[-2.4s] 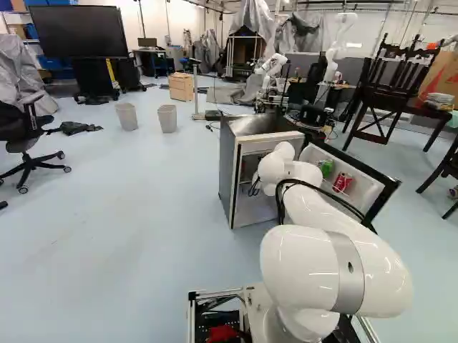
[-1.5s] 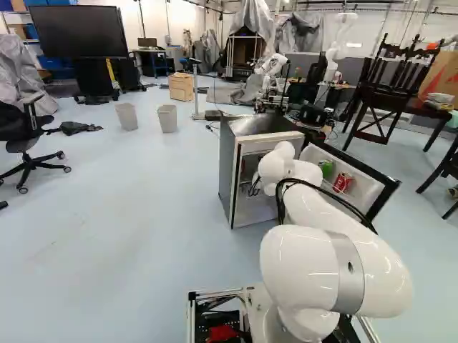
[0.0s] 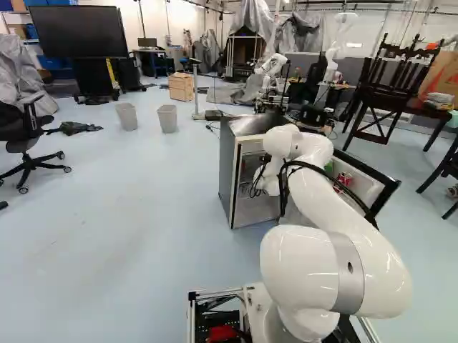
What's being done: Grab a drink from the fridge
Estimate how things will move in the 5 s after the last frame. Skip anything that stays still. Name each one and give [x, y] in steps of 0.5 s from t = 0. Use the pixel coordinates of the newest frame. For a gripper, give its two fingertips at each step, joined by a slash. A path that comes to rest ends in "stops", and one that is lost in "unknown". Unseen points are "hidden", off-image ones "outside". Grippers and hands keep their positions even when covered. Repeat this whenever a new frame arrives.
robot's right gripper: [263, 166]/[270, 167] [263, 169]/[270, 169] [264, 168]/[271, 168] [265, 166]/[272, 167] [266, 165]/[273, 166] [265, 169]/[273, 170] [265, 170]/[274, 171] [266, 170]/[275, 171] [266, 167]/[276, 168] [268, 162]/[277, 163] [269, 156]/[278, 157]

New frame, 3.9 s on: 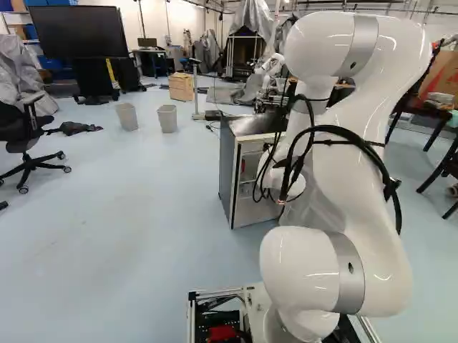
robot's right gripper: [266, 168]/[275, 169] [267, 163]/[277, 164] [269, 157]/[278, 158] [269, 153]/[279, 154] [270, 152]/[280, 153] [270, 149]/[280, 150] [270, 145]/[280, 146] [269, 141]/[279, 142] [268, 136]/[277, 137] [266, 131]/[276, 131] [264, 126]/[274, 126]

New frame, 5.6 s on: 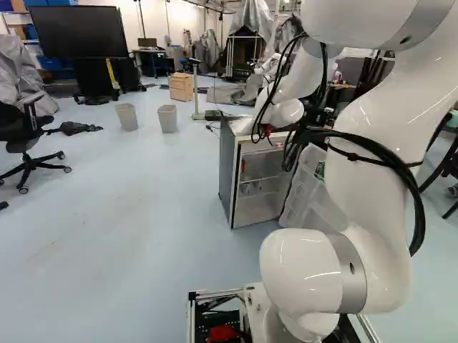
robot's right gripper: [261, 126]/[270, 126] [257, 122]/[266, 122] [256, 120]/[264, 120] [256, 122]/[264, 122] [255, 123]/[264, 123] [249, 122]/[272, 123] [252, 125]/[277, 127] [262, 127]/[288, 129] [272, 128]/[298, 131] [282, 128]/[309, 132] [292, 129]/[319, 133]

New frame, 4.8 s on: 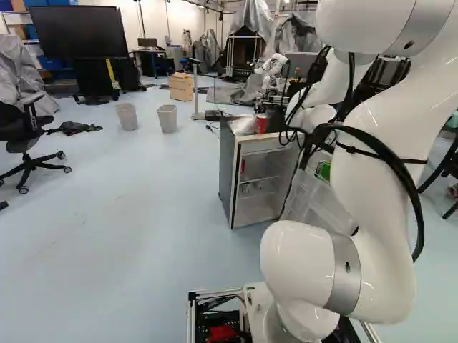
robot's right gripper: [288, 129]/[315, 133] [298, 129]/[326, 134] [309, 130]/[337, 136] [318, 134]/[346, 141] [326, 138]/[355, 146] [335, 142]/[364, 151] [344, 147]/[374, 158] [351, 154]/[382, 166] [348, 159]/[379, 171] [348, 159]/[379, 171] [351, 154]/[382, 166]

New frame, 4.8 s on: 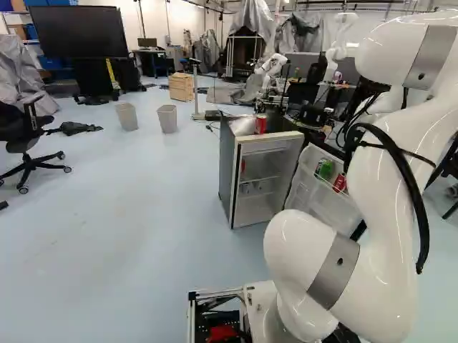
robot's right gripper: [349, 157]/[380, 169] [352, 151]/[384, 163] [353, 147]/[386, 158] [352, 144]/[384, 155] [351, 147]/[382, 158] [354, 150]/[386, 162] [354, 155]/[386, 167] [351, 159]/[383, 172] [351, 160]/[383, 173] [351, 161]/[383, 174] [350, 164]/[383, 178]

